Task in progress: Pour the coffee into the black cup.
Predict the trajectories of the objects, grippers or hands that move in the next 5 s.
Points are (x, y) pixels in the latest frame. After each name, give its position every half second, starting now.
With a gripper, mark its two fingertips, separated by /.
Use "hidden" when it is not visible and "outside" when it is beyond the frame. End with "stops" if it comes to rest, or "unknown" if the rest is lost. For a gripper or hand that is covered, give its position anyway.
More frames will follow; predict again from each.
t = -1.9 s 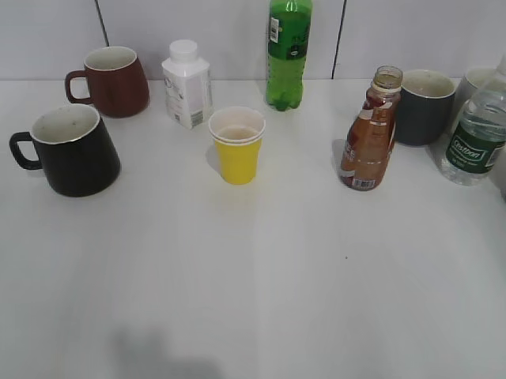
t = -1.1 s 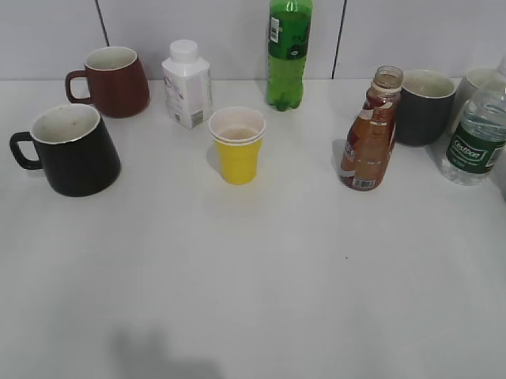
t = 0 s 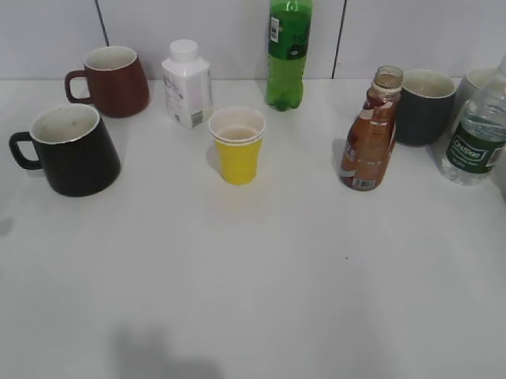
robot's left gripper: outside outside outside/(16, 154) outside/(26, 154) outside/(19, 152) outside/(26, 148) (2, 143)/(32, 145) (9, 147)/(39, 149) (10, 145)/(38, 148) (16, 139)/(42, 143) (37, 135)/(53, 139)

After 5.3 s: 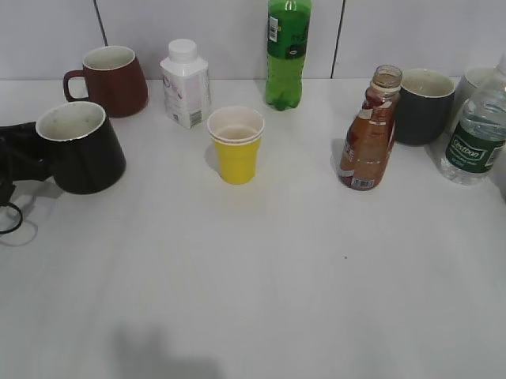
black mug: (78, 147) (80, 150) (95, 156) (133, 145) (161, 160) (170, 173) (170, 178) stops
robot's left gripper: (39, 128)/(52, 131) (48, 130)/(50, 131) (72, 131)/(74, 132) (125, 110)/(126, 111) (173, 123)/(174, 125) (173, 123)/(174, 125) (177, 133)/(178, 135) stops
robot's right gripper: outside outside outside outside outside outside outside outside (421, 122)/(468, 112) (390, 149)/(432, 139) (360, 160)/(409, 150)

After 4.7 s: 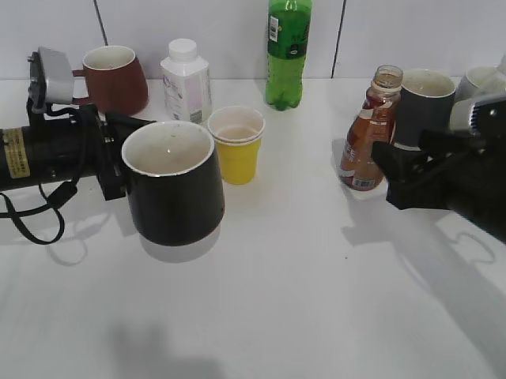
black mug: (170, 182) (170, 182) (170, 182) (170, 182) (197, 175) (235, 171) (273, 176) (281, 175) (291, 178) (293, 181) (293, 182)
brown coffee bottle: (371, 133) (371, 133) (372, 133) (379, 130) (387, 90) (385, 54) (368, 39) (357, 43) (353, 51) (353, 60) (353, 63)
robot's left gripper: (177, 134)/(178, 136) (177, 134)/(178, 136) (177, 134)/(178, 136) (177, 134)/(178, 136) (182, 131)/(183, 132) (246, 107)/(247, 109) (279, 117)/(280, 119) (280, 119)/(282, 121) (294, 121)/(295, 123) stops
robot's right gripper: (377, 151)/(420, 141) (358, 152)/(406, 144) (340, 147)/(381, 141) (345, 149)/(380, 144) (361, 103)/(402, 87) (349, 88)/(386, 50) (340, 65)/(368, 12) (340, 67)/(358, 9) (333, 70)/(344, 11) (335, 73)/(341, 15) (337, 73)/(341, 16)

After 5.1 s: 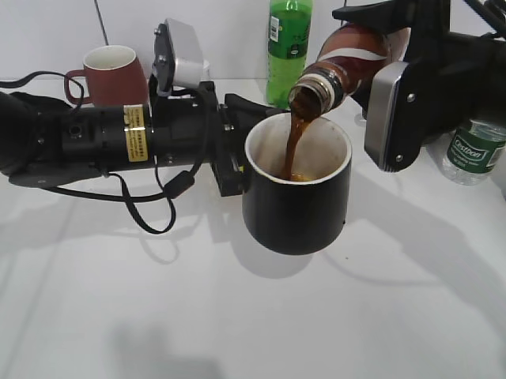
black mug: (293, 182) (293, 183) (293, 184) (292, 186) (292, 186) (292, 187) (292, 187) (292, 184) (292, 179) (292, 174) (250, 158)
brown coffee bottle: (353, 63) (353, 63) (354, 63) (354, 62) (355, 62) (356, 62) (356, 61) (356, 58) (355, 56) (355, 53) (357, 48)
robot's left gripper: (297, 122)/(298, 124) (297, 123)/(298, 125) (297, 124)/(298, 126) (295, 126)/(297, 129) (295, 127)/(296, 129) (295, 128)/(296, 130) (295, 128)/(296, 130) (294, 128)/(296, 131) (294, 128)/(296, 131) (293, 118)/(294, 120) (262, 90)/(263, 92)
robot's right gripper: (337, 72)/(341, 16) (337, 72)/(341, 16) (338, 72)/(341, 16) (339, 70)/(343, 14) (342, 67)/(344, 11) (343, 66)/(344, 11) (345, 63)/(346, 9) (348, 60)/(348, 6) (348, 57)/(348, 3) (338, 74)/(350, 17) (321, 73)/(355, 31)

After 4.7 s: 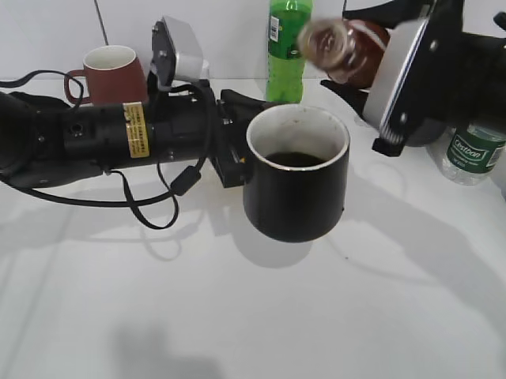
black mug: (293, 172) (216, 147) (140, 122) (130, 125) (120, 129) (109, 133) stops
brown coffee bottle: (354, 52) (359, 44) (364, 36) (366, 35) (367, 33) (368, 31) (368, 30) (382, 54) (364, 105) (353, 125) (353, 126)
robot's left gripper: (291, 115)/(293, 117) (218, 67)/(219, 68) (132, 80)/(133, 81) (86, 88)/(88, 89) (77, 119)/(79, 119) (77, 113)/(80, 114) (67, 127)/(82, 129) (46, 144)/(63, 147) (43, 103)/(60, 109) (43, 95)/(60, 101) (44, 96)/(61, 102)
robot's right gripper: (328, 79)/(349, 23) (321, 71)/(355, 33) (321, 64)/(356, 28) (322, 59)/(359, 24) (322, 59)/(359, 24) (322, 59)/(359, 24) (322, 59)/(359, 24) (349, 62)/(389, 53) (327, 133)/(361, 122) (323, 146)/(355, 135) (328, 157)/(369, 143)

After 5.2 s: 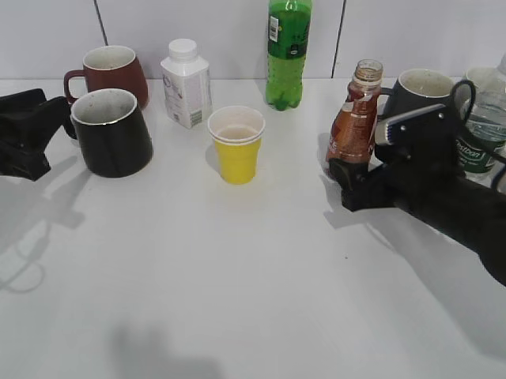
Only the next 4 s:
robot's left gripper: (42, 97)/(63, 104) (28, 97)/(57, 99) (28, 126)/(57, 125) (2, 195)/(37, 195) outside outside stops
robot's right gripper: (334, 166)/(375, 152) (362, 175)/(406, 158) (404, 145)/(454, 131) (478, 181)/outside outside stops

